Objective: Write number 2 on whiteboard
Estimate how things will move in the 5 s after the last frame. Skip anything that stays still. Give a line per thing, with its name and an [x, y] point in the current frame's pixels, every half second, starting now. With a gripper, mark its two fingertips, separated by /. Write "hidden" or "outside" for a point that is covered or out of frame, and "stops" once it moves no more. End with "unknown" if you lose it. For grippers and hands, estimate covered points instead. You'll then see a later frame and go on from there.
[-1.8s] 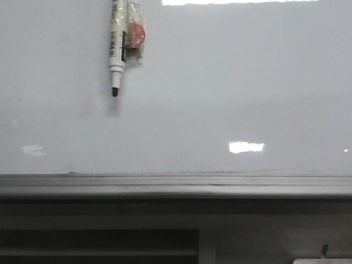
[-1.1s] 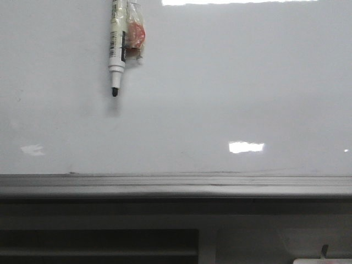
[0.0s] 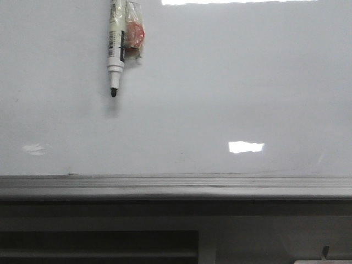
black-tipped white marker with taped red magnet: [122, 40] [122, 40] [122, 40] [122, 40] [124, 38] [139, 37] [168, 39] [206, 43] [205, 38] [203, 24] hidden
left gripper: outside outside [80, 5]/[43, 25] [120, 19]/[83, 33] [134, 34]/[107, 37] [150, 40]/[128, 37] [179, 47]/[159, 40] [217, 57]/[196, 48] [221, 49]/[199, 42] [239, 46]/[172, 25] outside
right gripper: outside outside outside outside outside outside outside [282, 4]/[290, 12] [265, 5]/[277, 9] [248, 3]/[262, 5] outside

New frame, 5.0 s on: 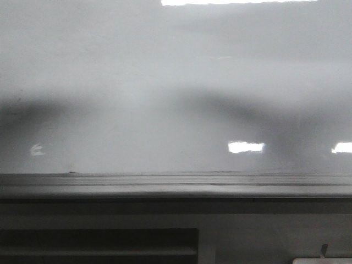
black-tipped white marker with taped red magnet: hidden hidden hidden [316, 56] [300, 90] [317, 43] [307, 16] [261, 12] [240, 6] [222, 5] [127, 6]
left gripper: outside outside outside outside outside outside outside outside outside [261, 10]/[223, 4] [152, 6]/[130, 10]
right gripper: outside outside outside [345, 39]/[350, 34] [322, 73]/[331, 69] outside outside outside outside outside outside

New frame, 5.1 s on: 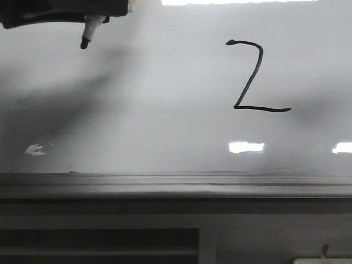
black-tipped white marker with taped red magnet: [105, 7] [113, 37] [112, 38] [113, 42] stops
left gripper: [127, 7]/[106, 12] [127, 53]/[103, 54] [127, 53]/[103, 54] [155, 43]/[95, 57] outside outside outside outside outside outside outside

